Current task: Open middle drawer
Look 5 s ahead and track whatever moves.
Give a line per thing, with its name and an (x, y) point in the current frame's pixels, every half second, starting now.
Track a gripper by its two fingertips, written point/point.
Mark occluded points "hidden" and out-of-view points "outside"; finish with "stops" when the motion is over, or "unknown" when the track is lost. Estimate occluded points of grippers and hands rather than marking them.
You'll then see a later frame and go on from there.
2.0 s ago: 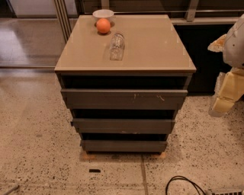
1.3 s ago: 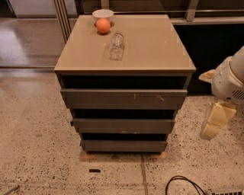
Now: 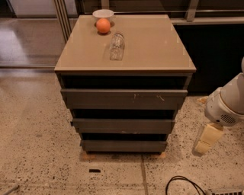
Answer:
robot gripper: (197, 100)/(196, 154) (192, 108)/(191, 158) (190, 113)/(183, 160) (189, 118)/(176, 163) (187, 121)/(171, 164) (181, 122)/(166, 165) (170, 125)/(158, 166) (161, 126)/(150, 166) (151, 130)/(139, 165) (150, 128)/(137, 161) (148, 123)/(134, 155)

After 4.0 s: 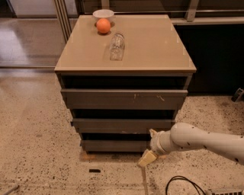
robot gripper: (151, 130)/(139, 165) (150, 128)/(137, 161) (148, 123)/(134, 155) (147, 118)/(133, 147) (149, 113)/(135, 142) (147, 116)/(134, 145) (147, 118)/(134, 148) (147, 120)/(135, 150) (147, 121)/(135, 152) (147, 123)/(136, 154) (148, 124)/(137, 155)

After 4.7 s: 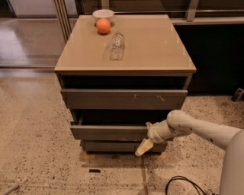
gray drawer: (124, 126) (124, 126) (124, 127) (124, 128) (124, 130) (124, 130) (124, 131) (124, 132) (124, 133) (123, 134) (123, 135)
robot gripper: (148, 123)/(136, 154) (148, 125)/(137, 156) (148, 126)/(138, 158) (148, 128)/(139, 159) (149, 133)/(142, 163) (149, 133)/(142, 164) (150, 134)/(143, 166) (152, 136)/(145, 167) (153, 137)/(145, 167) (153, 139)/(146, 169) (156, 143)/(149, 172)

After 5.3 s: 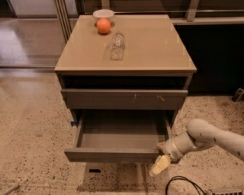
robot gripper: (157, 145)/(152, 174) (158, 147)/(154, 176) (158, 149)/(156, 178) (162, 155)/(162, 184) (162, 156)/(166, 185) (158, 152)/(163, 179) (153, 152)/(159, 178) (151, 153)/(157, 179) (150, 142)/(154, 171) (151, 145)/(156, 174) (153, 146)/(158, 175)

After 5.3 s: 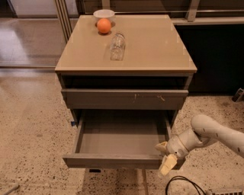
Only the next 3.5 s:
gray drawer: (124, 140) (123, 141) (123, 142) (123, 143) (124, 145) (124, 148) (124, 150) (124, 151)
robot gripper: (156, 147)/(161, 175) (157, 150)/(161, 178) (158, 153)/(162, 181) (159, 157)/(164, 185) (161, 162)/(167, 190) (162, 167)/(168, 193) (161, 171)/(168, 193) (164, 178)/(174, 193)

